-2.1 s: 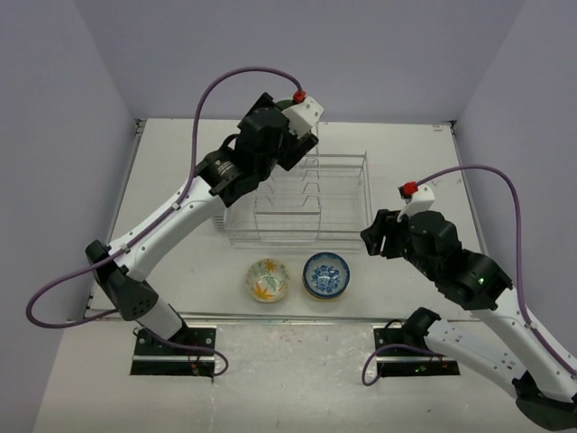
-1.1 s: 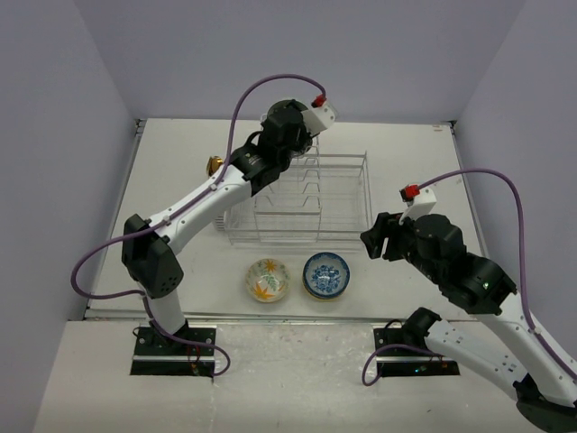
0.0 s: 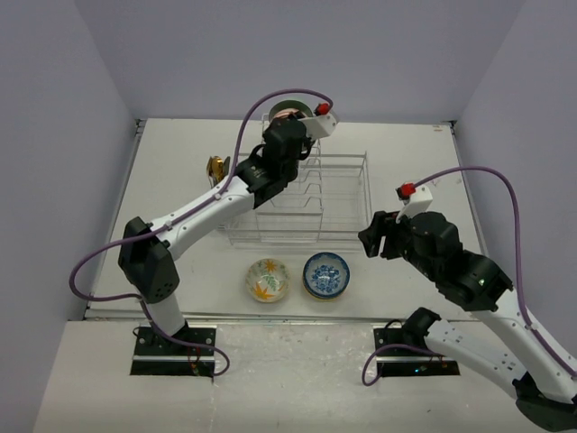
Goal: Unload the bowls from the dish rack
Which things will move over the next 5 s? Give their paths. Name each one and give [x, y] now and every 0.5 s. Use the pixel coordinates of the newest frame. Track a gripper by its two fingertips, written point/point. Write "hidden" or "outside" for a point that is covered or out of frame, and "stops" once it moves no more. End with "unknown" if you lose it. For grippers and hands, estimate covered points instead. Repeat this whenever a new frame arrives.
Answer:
black and white floral bowl: [289, 137] [288, 124] [288, 124] [261, 176] [255, 260] [265, 275] [268, 279] stops
robot's left gripper: [277, 119]/[279, 120] [274, 107]/[275, 107] [268, 111]/[269, 112] [239, 159]/[240, 159] [240, 254]/[241, 254] [249, 271]/[250, 271] [253, 274]/[253, 274] [252, 275]/[254, 275] [250, 271]/[255, 272] [249, 267]/[250, 267] [249, 270]/[249, 270]

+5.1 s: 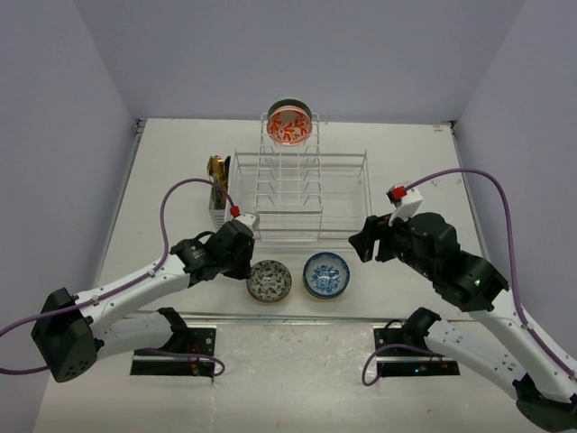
robot's left gripper: [249, 270]/[249, 270] [241, 250]/[259, 254] [234, 153]/[273, 163] [272, 98]/[300, 116] [274, 100]/[290, 112] [277, 104]/[284, 109] [276, 109]/[277, 110] [274, 116]/[275, 117] [273, 117]/[273, 117] [259, 100]/[259, 100] [261, 115]/[261, 115]

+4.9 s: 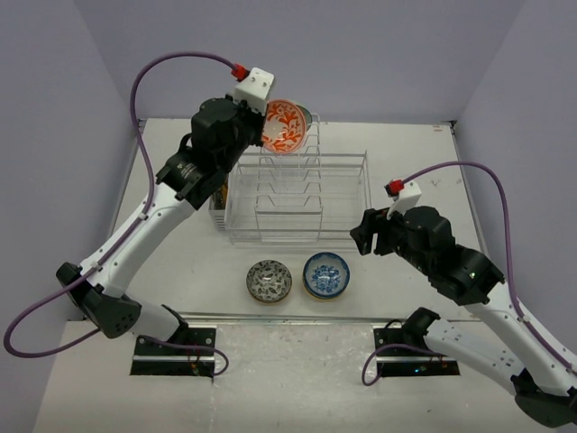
orange patterned bowl: [280, 126] [276, 141] [272, 161] [259, 210] [258, 237] [262, 257] [265, 275] stops
robot's left gripper: [262, 109]/[262, 109] [253, 125]/[253, 125] [252, 144]/[252, 144] [237, 192]/[237, 192] [242, 235]/[242, 235] [247, 257]/[247, 257] [249, 262]/[249, 262] [252, 263]/[252, 264] [248, 261]/[262, 264] [232, 237]/[261, 243] [228, 153]/[265, 162]

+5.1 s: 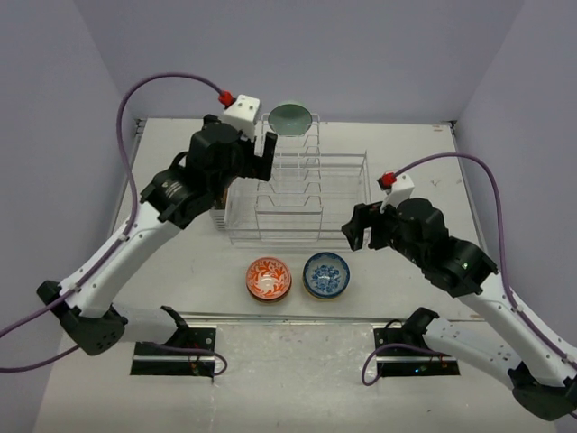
pale green bowl: [290, 118] hidden [290, 118] [295, 116] [294, 113] [291, 99] [275, 125] [257, 211] [254, 257] [262, 268] [268, 275]
robot's left gripper: [233, 142]/[270, 154] [273, 100]/[297, 126] [280, 102]/[293, 118] [282, 104]/[283, 104] [279, 102]/[280, 103] [272, 90]/[273, 90] [245, 101]/[245, 101] [242, 216]/[243, 217] [239, 262]/[239, 263] [247, 268]/[248, 268] [248, 268]/[253, 270]
robot's right gripper: [344, 227]/[372, 218] [349, 224]/[378, 216] [356, 227]/[384, 218] [355, 227]/[383, 218] [354, 227]/[383, 218] [353, 227]/[382, 218] [353, 221]/[382, 213] [352, 220]/[381, 211] [351, 222]/[380, 213] stops

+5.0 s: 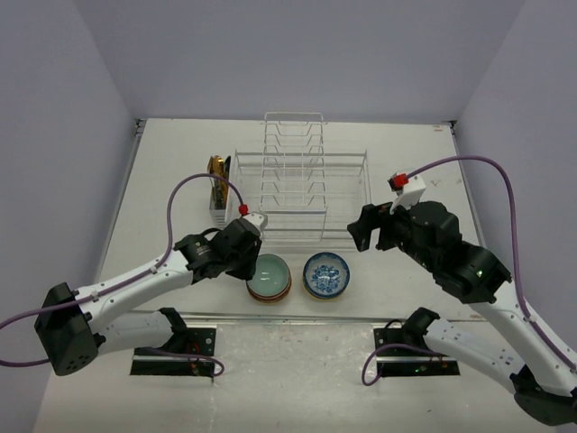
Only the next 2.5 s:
robot's left gripper: [248, 268]/[253, 270] [248, 264]/[258, 267] [209, 240]/[243, 243] [165, 233]/[201, 224] [168, 232]/[205, 228] [151, 230]/[187, 219]
robot's right gripper: [349, 225]/[379, 216] [348, 227]/[377, 217] [363, 220]/[399, 214] [405, 223]/[444, 226] [400, 228]/[438, 233] [402, 225]/[440, 232]

